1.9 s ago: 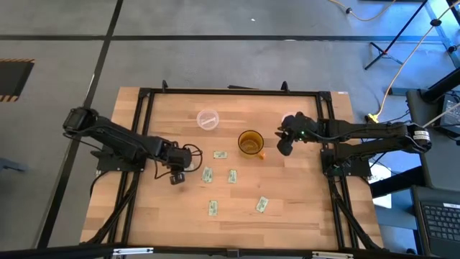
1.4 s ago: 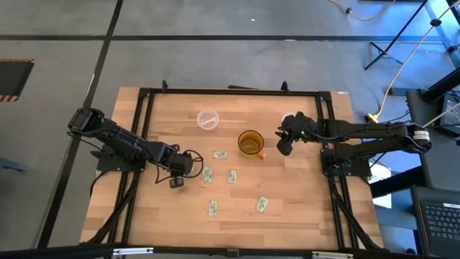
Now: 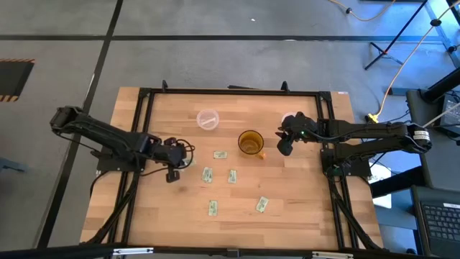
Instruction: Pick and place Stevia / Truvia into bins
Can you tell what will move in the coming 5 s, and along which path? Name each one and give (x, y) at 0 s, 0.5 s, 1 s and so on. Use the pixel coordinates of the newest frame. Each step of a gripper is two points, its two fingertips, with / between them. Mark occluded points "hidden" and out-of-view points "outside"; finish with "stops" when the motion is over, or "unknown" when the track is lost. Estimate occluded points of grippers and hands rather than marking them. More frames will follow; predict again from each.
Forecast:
green sweetener packet: (189, 163) (191, 168) (191, 168) (189, 169) (188, 169) (188, 169) hidden (188, 173) (188, 172) hidden hidden
robot's left gripper: (185, 164)/(185, 164) (186, 169)/(186, 169) (185, 171)/(185, 171) (185, 169)/(186, 173) (181, 170)/(181, 175) (180, 169)/(181, 175) (178, 174)/(180, 180) (182, 173)/(182, 179) (182, 169)/(181, 175) (181, 170)/(181, 176) (180, 173)/(180, 176)

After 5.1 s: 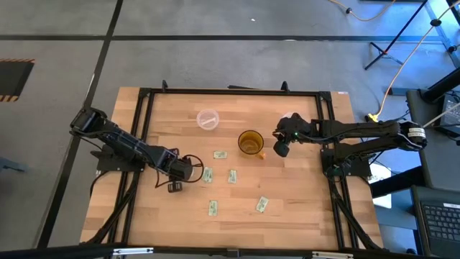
robot's left gripper: (180, 173)/(180, 176) (177, 174)/(177, 178) (173, 175)/(175, 180) (173, 174)/(174, 179) (169, 180)/(171, 184) (168, 181)/(169, 184) (168, 183)/(168, 183) (173, 172)/(173, 172) (197, 137)/(197, 137) (207, 119)/(207, 119) (206, 120)/(206, 121)

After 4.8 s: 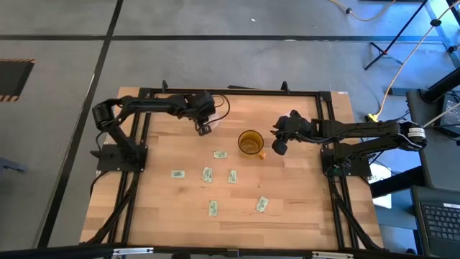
robot's left gripper: (207, 118)/(207, 119) (205, 118)/(206, 120) (196, 148)/(196, 151) (178, 172)/(178, 174) (174, 173)/(174, 176) (173, 175)/(173, 177) (174, 174)/(174, 174) (199, 139)/(199, 139) (205, 120)/(205, 121) (203, 120)/(203, 120) (209, 117)/(210, 120)

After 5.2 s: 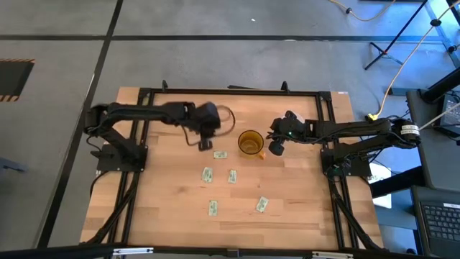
green sweetener packet: (220, 155) hidden hidden hidden hidden hidden hidden hidden hidden (209, 122) (209, 122)
robot's left gripper: (215, 133)/(215, 136) (225, 150)/(225, 153) (223, 154)/(223, 156) (223, 156)/(223, 157) (216, 150)/(216, 150) (210, 121)/(210, 121) (209, 120)/(209, 121) (210, 120)/(210, 121) (214, 128)/(214, 131) (207, 160)/(207, 162) (208, 163)/(208, 165)

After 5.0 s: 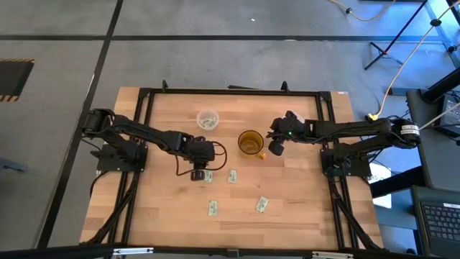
green sweetener packet: (206, 174) (206, 174) (207, 174) (207, 172) (205, 169) hidden (206, 117) (207, 118) hidden hidden (206, 120)
robot's left gripper: (208, 163)/(208, 165) (207, 167)/(207, 170) (206, 168)/(205, 170) (205, 169)/(205, 169) (208, 167)/(208, 167) (209, 134)/(209, 134) (203, 114)/(203, 114) (205, 117)/(205, 118) (208, 114)/(209, 116) (217, 149)/(217, 152) (212, 169)/(211, 172)

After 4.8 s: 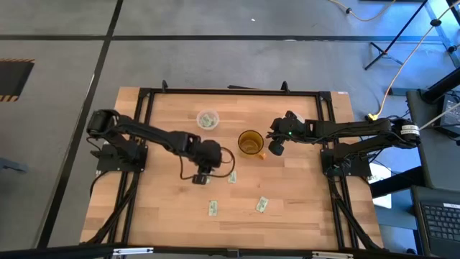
green sweetener packet: (208, 176) (208, 176) (208, 176) (208, 176) (208, 176) (207, 171) (205, 147) (204, 117) hidden hidden hidden
robot's left gripper: (215, 167)/(214, 170) (208, 170)/(208, 172) (209, 168)/(208, 174) (208, 169)/(208, 173) (207, 171)/(206, 174) (206, 170)/(206, 171) (207, 134)/(207, 134) (204, 111)/(204, 111) (205, 117)/(205, 118) (204, 110)/(206, 113) (223, 141)/(223, 144)

